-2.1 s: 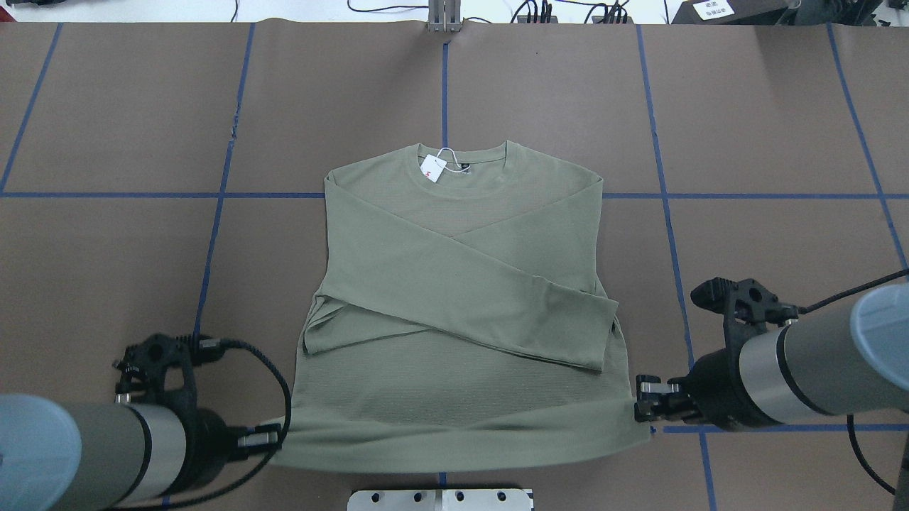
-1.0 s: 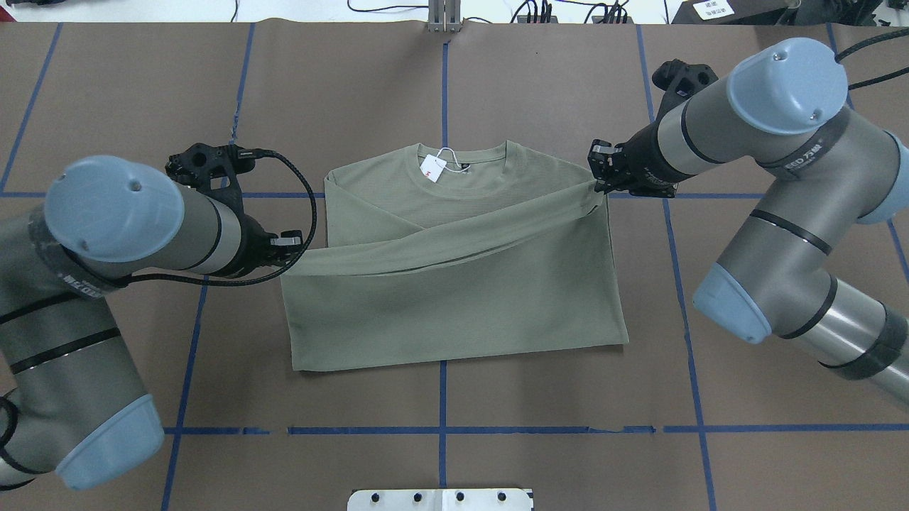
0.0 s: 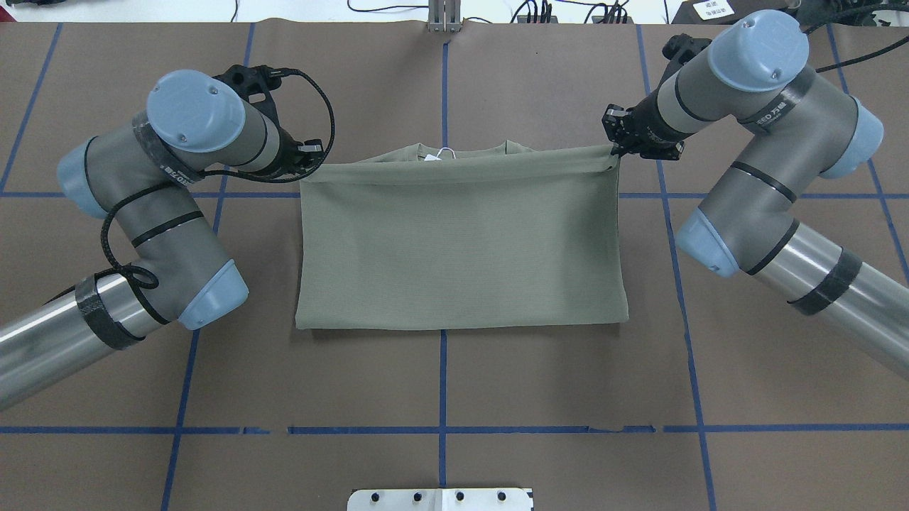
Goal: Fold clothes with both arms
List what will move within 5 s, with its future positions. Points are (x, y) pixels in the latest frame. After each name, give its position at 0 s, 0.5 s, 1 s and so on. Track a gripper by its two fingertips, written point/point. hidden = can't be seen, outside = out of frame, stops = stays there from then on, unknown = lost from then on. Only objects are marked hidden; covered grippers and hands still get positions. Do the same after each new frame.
robot's left gripper: (299, 169)/(301, 169) (305, 165)/(307, 165) (312, 162)/(314, 162) (310, 159)/(312, 159) (307, 152)/(309, 152) (305, 145)/(307, 145) (301, 147)/(310, 145) (282, 150)/(330, 138) stops
robot's right gripper: (615, 152)/(616, 152) (599, 143)/(599, 143) (600, 141)/(601, 141) (609, 135)/(610, 136) (604, 132)/(605, 133) (600, 133)/(601, 133) (594, 132)/(601, 136) (577, 130)/(620, 148) (606, 215)/(654, 231) (593, 270)/(641, 280) (595, 284)/(615, 288)

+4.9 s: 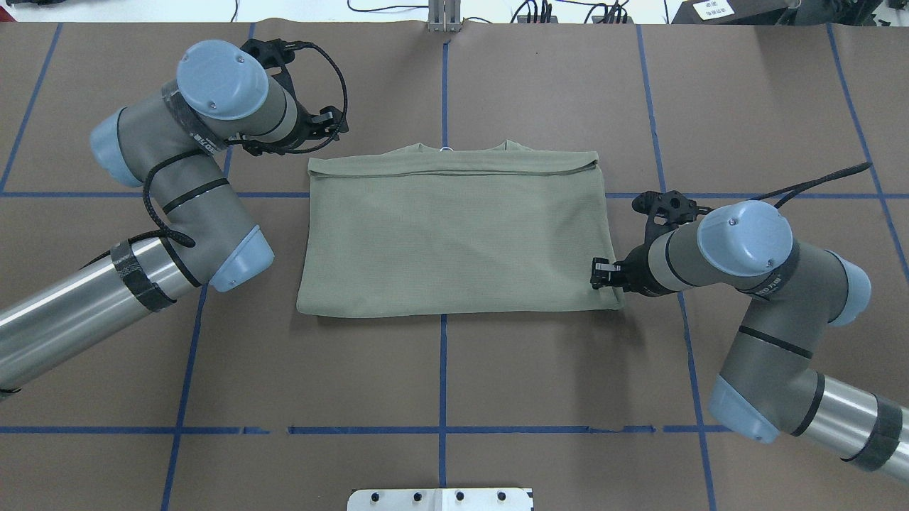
olive green long-sleeve shirt: (459, 231) (457, 233) (488, 272) (536, 348) (545, 368) (545, 368) (545, 368) (545, 368) (544, 367) (524, 352) (503, 337)
robot's left gripper: (285, 148)/(335, 135) (288, 147)/(337, 134) (285, 149)/(335, 136) (281, 151)/(331, 138) (284, 152)/(334, 140) (313, 224)/(363, 209) (353, 327)/(402, 306) (350, 350)/(399, 328) (357, 354)/(394, 336) (375, 348)/(379, 347) (346, 283)/(350, 282)
robot's right gripper: (592, 282)/(620, 287) (606, 294)/(607, 294) (629, 368)/(630, 368) (632, 504)/(634, 504) outside (571, 423)/(623, 430) (578, 342)/(632, 356) (578, 333)/(631, 347) stops

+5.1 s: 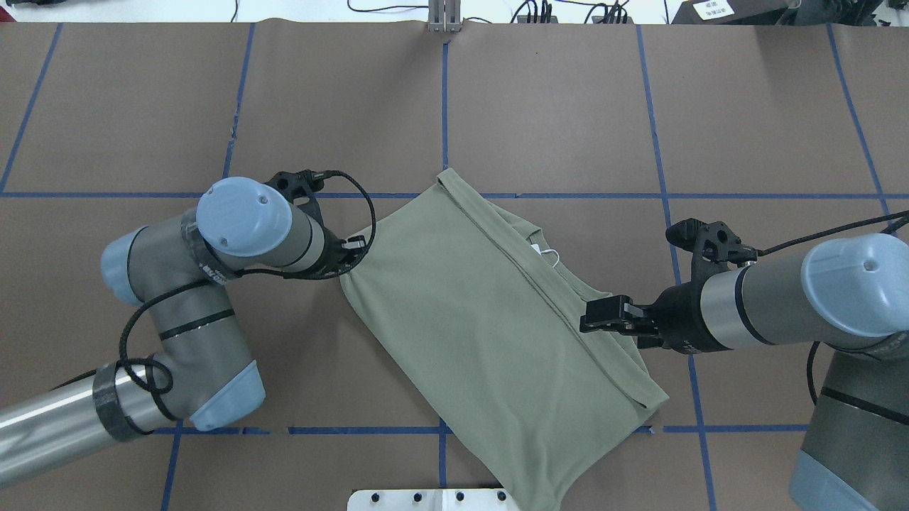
olive green long-sleeve shirt: (500, 335) (480, 299) (473, 274) (467, 255) stops
robot's left gripper: (344, 270)/(348, 268) (358, 190)/(362, 189) (391, 132)/(394, 132) (398, 120)/(401, 119) (395, 116)/(405, 115) (355, 121)/(399, 114) (321, 141)/(368, 135) (306, 147)/(356, 143) stops
robot's right gripper: (582, 325)/(635, 340) (586, 318)/(639, 333) (587, 315)/(639, 331) (587, 313)/(639, 329) (584, 310)/(636, 326) (546, 296)/(604, 309) (512, 312)/(570, 312) (501, 348)/(556, 340) (505, 369)/(560, 360) (516, 377)/(571, 367) (531, 376)/(585, 367)

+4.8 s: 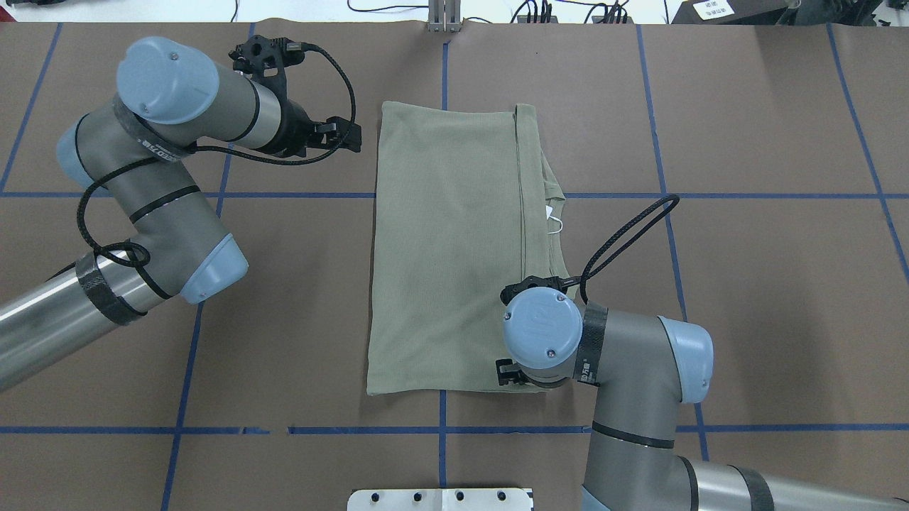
robot's right gripper: (523, 378)/(578, 368) (550, 373)/(605, 364) (580, 368)/(636, 360) (544, 325)/(600, 315) (528, 273)/(579, 261) (538, 269)/(588, 257) (564, 265)/(614, 252) (577, 257)/(628, 244) (529, 226)/(578, 211) (529, 180)/(574, 164) (517, 159)/(561, 142)

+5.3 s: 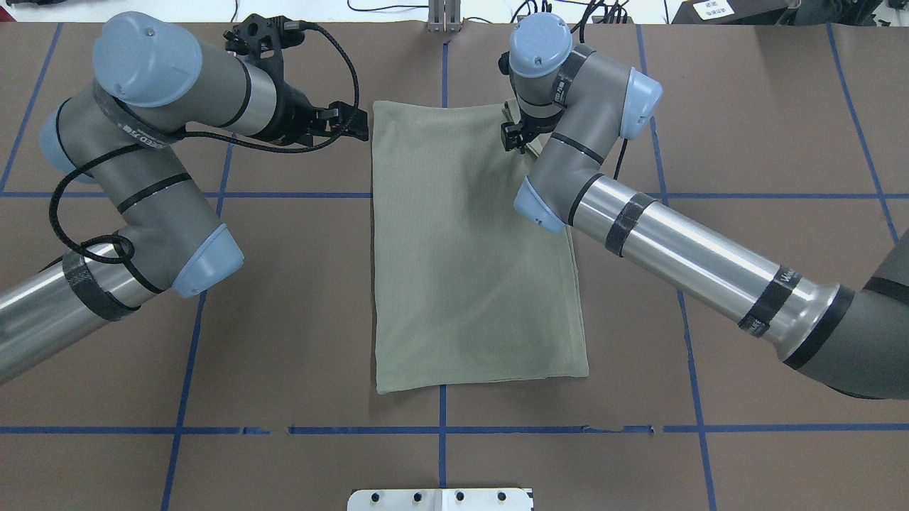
robot's left gripper: (315, 139)/(365, 134) (315, 139)/(366, 134) (316, 139)/(367, 134) (316, 173)/(366, 163) (353, 288)/(401, 261) (361, 357)/(409, 327) (367, 385)/(413, 356) (376, 381)/(417, 356) (387, 375)/(411, 361) (395, 369)/(398, 367) (396, 372)/(400, 370)
robot's right gripper: (523, 150)/(567, 133) (535, 144)/(579, 126) (557, 129)/(601, 111) (551, 135)/(599, 118) (561, 189)/(612, 181) (547, 215)/(600, 211) (549, 218)/(602, 214) (549, 218)/(602, 214) (552, 220)/(604, 215) (553, 221)/(606, 217) (535, 252)/(590, 256)

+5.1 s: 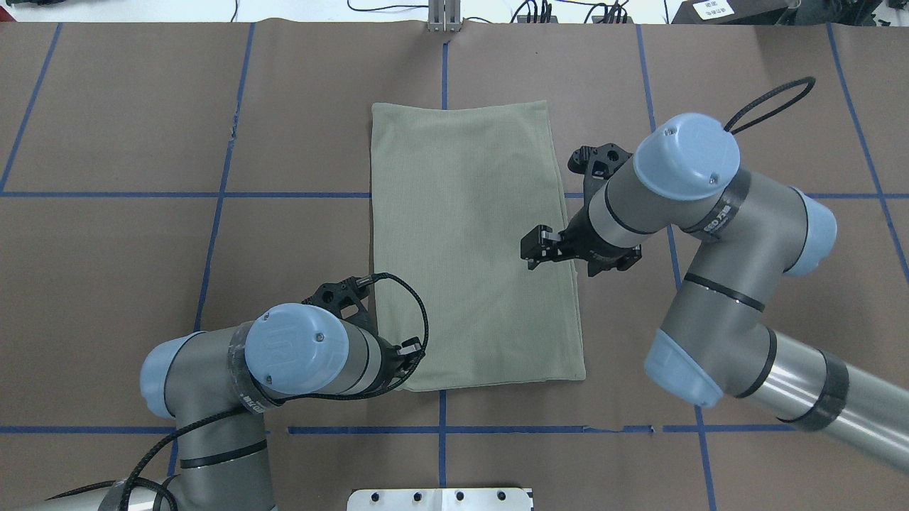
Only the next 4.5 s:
olive green long-sleeve shirt: (474, 248) (474, 250) (473, 252) (473, 254) (473, 254) (473, 254) (473, 255) (473, 256) (473, 257) (469, 270)
robot's right gripper: (532, 264)/(586, 270) (514, 345)/(569, 360) (518, 371)/(570, 395) (520, 370)/(572, 395) (521, 373)/(572, 397) (522, 377)/(573, 401) (524, 380)/(570, 401) (531, 385)/(551, 395) (530, 380)/(533, 381) (516, 384)/(519, 385)

